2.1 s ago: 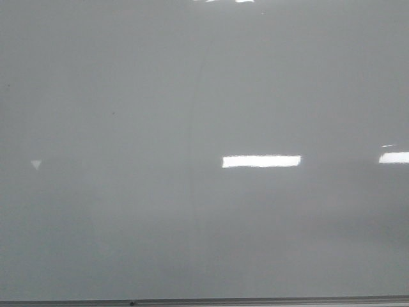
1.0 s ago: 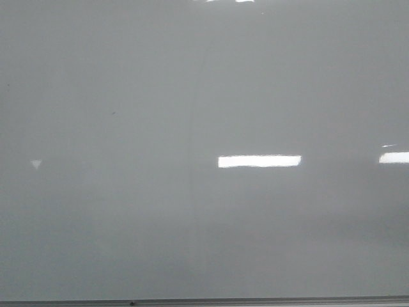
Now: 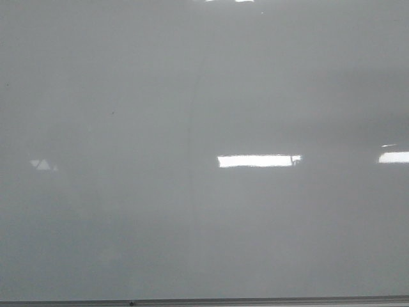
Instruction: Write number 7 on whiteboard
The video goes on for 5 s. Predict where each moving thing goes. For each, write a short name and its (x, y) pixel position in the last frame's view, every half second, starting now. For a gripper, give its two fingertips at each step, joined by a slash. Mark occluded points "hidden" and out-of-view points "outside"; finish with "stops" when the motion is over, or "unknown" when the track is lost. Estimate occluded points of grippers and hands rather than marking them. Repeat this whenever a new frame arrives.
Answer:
white marker with taped red piece: hidden hidden hidden hidden hidden hidden hidden (47, 45) (48, 44) (50, 43) (110, 36)
left gripper: outside outside outside outside outside outside outside (55, 111)/(64, 90) (58, 108)/(67, 85) (63, 101)/(71, 78) (58, 92)/(66, 59)
right gripper: outside outside outside outside outside outside outside (367, 13)/(339, 10) (293, 14)/(270, 8) (167, 15)/(154, 5) (157, 17)/(149, 6)

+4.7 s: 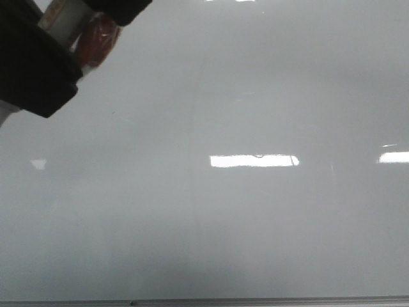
white marker with taped red piece: (51, 42) (151, 32) (227, 35) (179, 56) (159, 88) (170, 125) (188, 164) (145, 130) (73, 109) (17, 94) (20, 89)
left gripper: (65, 98)/(73, 75) (52, 88)/(61, 49) outside outside outside outside outside outside outside (14, 181)/(20, 151) (15, 169)/(22, 140)
right gripper: (115, 15)/(106, 4) (187, 18)/(179, 8) (250, 28)/(244, 17) (194, 47)/(189, 38) (171, 79)/(167, 71) (182, 116)/(177, 108) (199, 154)/(195, 145) (163, 121)/(156, 111) (107, 95)/(92, 78) (64, 74)/(44, 52) (65, 58)/(74, 39)

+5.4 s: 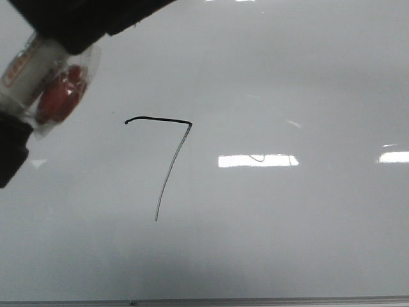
white marker with taped red piece: (22, 85) (32, 75) (24, 40) hidden hidden hidden hidden hidden hidden hidden hidden
left gripper: (17, 164)/(24, 134) (19, 162)/(27, 132) (27, 110)/(31, 81) outside outside outside outside outside outside outside outside
right gripper: (66, 44)/(102, 27) (164, 1)/(127, 1) outside outside outside outside outside outside outside outside outside

